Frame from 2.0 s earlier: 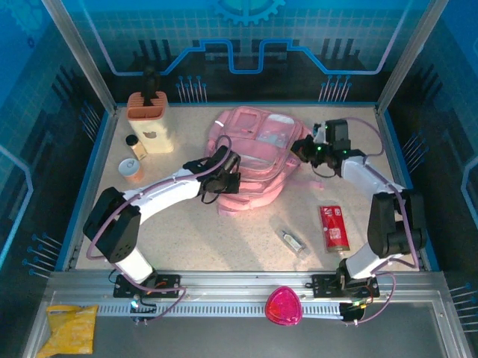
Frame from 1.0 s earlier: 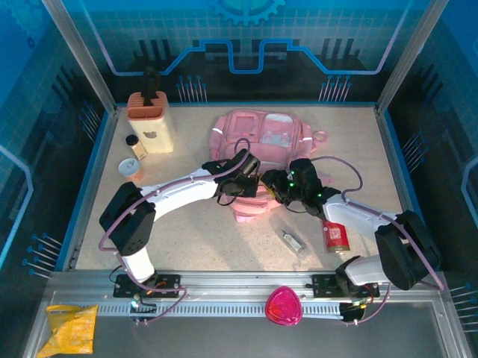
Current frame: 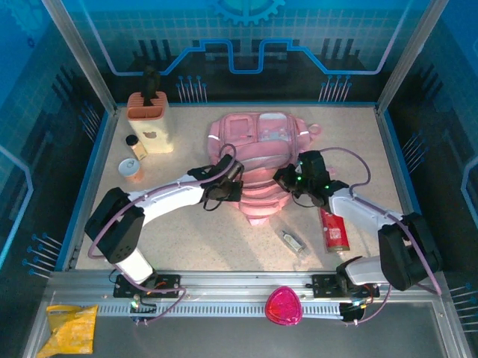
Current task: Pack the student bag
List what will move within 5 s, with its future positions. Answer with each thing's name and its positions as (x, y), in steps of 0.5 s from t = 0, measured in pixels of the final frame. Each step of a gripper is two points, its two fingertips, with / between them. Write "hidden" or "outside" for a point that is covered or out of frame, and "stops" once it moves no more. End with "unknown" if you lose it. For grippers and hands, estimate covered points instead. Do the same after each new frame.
flat red packet: (335, 228) (335, 228) (335, 228) (335, 228) (335, 228) (335, 228) (335, 228) (335, 228) (328, 228) (318, 228) (318, 228)
robot's left gripper: (234, 192)/(234, 192) (234, 188)/(235, 188) (253, 193)/(253, 193) (248, 194)/(248, 194) (221, 181)/(222, 181) (214, 174)/(215, 174) (220, 182)/(233, 180) (280, 208)/(295, 208) (293, 215)/(304, 214) (299, 215)/(305, 214) (309, 217)/(311, 216)
robot's right gripper: (275, 177)/(275, 177) (279, 159)/(279, 160) (265, 169)/(272, 175) (263, 175)/(264, 176) (269, 173)/(269, 174) (263, 176)/(266, 179) (293, 175)/(313, 186) (327, 205)/(343, 225) (318, 216)/(331, 233) (320, 217)/(333, 233) (318, 225)/(333, 242)

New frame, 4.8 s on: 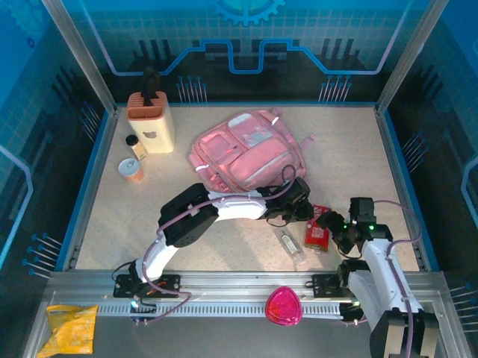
flat red packet: (318, 228) (317, 227) (317, 226) (314, 223) (316, 211) (311, 203) (304, 195) (302, 193) (303, 193) (279, 180) (259, 161)
robot's left gripper: (307, 216)/(311, 215) (309, 217)/(309, 217) (309, 216)/(309, 216) (309, 216)/(309, 216) (305, 199)/(312, 199) (269, 170)/(281, 177) (261, 167)/(274, 181) (261, 165)/(276, 181) (267, 166)/(267, 166) (259, 145)/(259, 146) (258, 138)/(258, 138)
robot's right gripper: (320, 223)/(334, 239) (314, 225)/(328, 240) (311, 225)/(322, 235) (316, 228)/(317, 228) (319, 218)/(319, 218) (313, 207)/(313, 208) (306, 201)/(307, 201) (306, 199)/(306, 199) (308, 199)/(308, 199) (283, 187)/(284, 187) (260, 163)/(261, 164)

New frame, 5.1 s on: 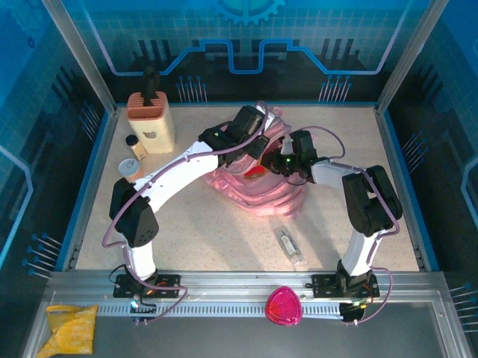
pink backpack: (255, 162) (255, 162) (254, 160) (254, 159) (254, 158) (256, 157) (259, 154) (264, 153) (270, 154) (276, 154) (276, 154)
robot's left gripper: (258, 138)/(258, 138) (258, 139)/(259, 140) (245, 150)/(261, 153) (209, 167)/(224, 160) (207, 169)/(217, 162) (214, 167)/(217, 164) (227, 167)/(227, 167) (239, 175)/(240, 175) (245, 176)/(245, 176) (255, 179)/(255, 179) (256, 178)/(256, 178)
robot's right gripper: (260, 163)/(261, 164) (271, 165)/(281, 168) (273, 178)/(291, 180) (251, 204)/(270, 205) (247, 207)/(267, 208) (251, 204)/(271, 207) (270, 170)/(288, 177) (277, 169)/(300, 172) (266, 197)/(285, 197) (258, 196)/(267, 196) (260, 186)/(269, 186)

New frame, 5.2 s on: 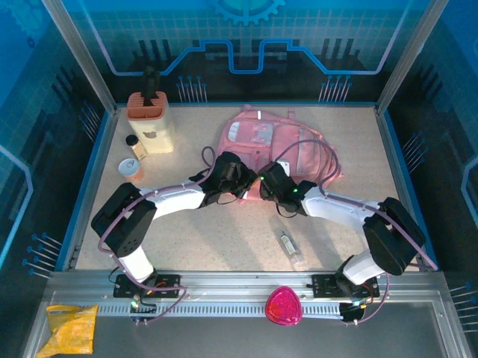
robot's left gripper: (257, 178)/(257, 178) (257, 178)/(257, 178) (257, 179)/(257, 179) (257, 179)/(257, 178) (257, 178)/(257, 178) (258, 178)/(258, 178) (255, 180)/(258, 177) (256, 184)/(260, 178) (255, 176)/(255, 176) (235, 168)/(235, 168) (233, 156)/(234, 156)
robot's right gripper: (266, 186)/(273, 186) (264, 190)/(273, 190) (265, 188)/(272, 188) (265, 187)/(270, 187) (267, 186)/(271, 185) (266, 187)/(269, 187) (268, 186)/(268, 186) (267, 186)/(267, 186) (270, 187)/(270, 187) (292, 189)/(292, 189) (285, 193)/(285, 193)

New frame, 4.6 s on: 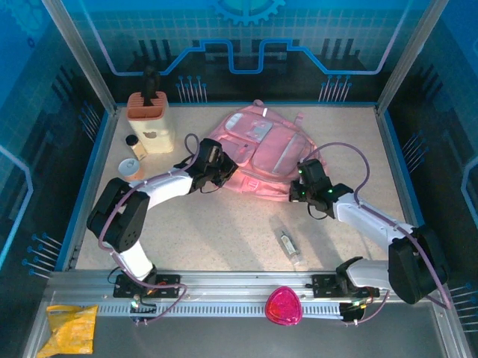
robot's left gripper: (235, 168)/(235, 168) (230, 154)/(233, 151) (221, 169)/(229, 161) (251, 190)/(261, 177) (258, 187)/(264, 178) (261, 183)/(262, 181) (247, 177)/(248, 176) (236, 168)/(237, 167) (217, 161)/(224, 154) (236, 183)/(242, 175) (241, 188)/(246, 181)
robot's right gripper: (296, 188)/(296, 188) (278, 195)/(279, 195) (275, 197)/(275, 197) (275, 198)/(275, 198) (274, 199)/(274, 199) (277, 198)/(277, 198) (288, 191)/(289, 191) (281, 188)/(282, 188) (263, 190)/(264, 190) (262, 193)/(263, 193) (264, 195)/(264, 195)

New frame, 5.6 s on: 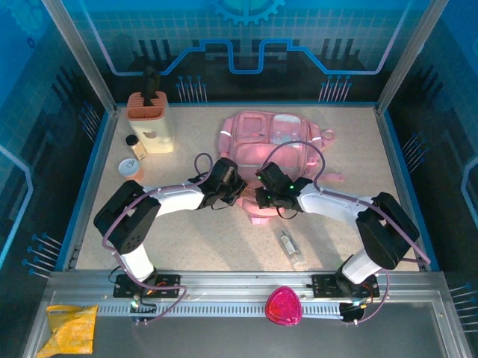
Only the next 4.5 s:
pink backpack: (266, 161) (266, 161) (265, 161) (264, 163) (264, 163) (263, 161) (255, 163) stops
robot's left gripper: (244, 187)/(244, 187) (244, 185)/(244, 185) (229, 173)/(229, 173) (221, 171)/(228, 162) (245, 194)/(251, 185) (247, 186)/(247, 186) (218, 177)/(218, 177) (214, 178)/(217, 175) (213, 187)/(229, 179) (212, 187)/(236, 180)
robot's right gripper: (261, 197)/(265, 196) (261, 195)/(262, 195) (288, 192)/(288, 192) (275, 195)/(276, 195) (274, 196)/(275, 196) (276, 195)/(276, 195) (285, 182)/(285, 182) (275, 183)/(286, 182) (255, 173)/(268, 176) (256, 173)/(261, 175)

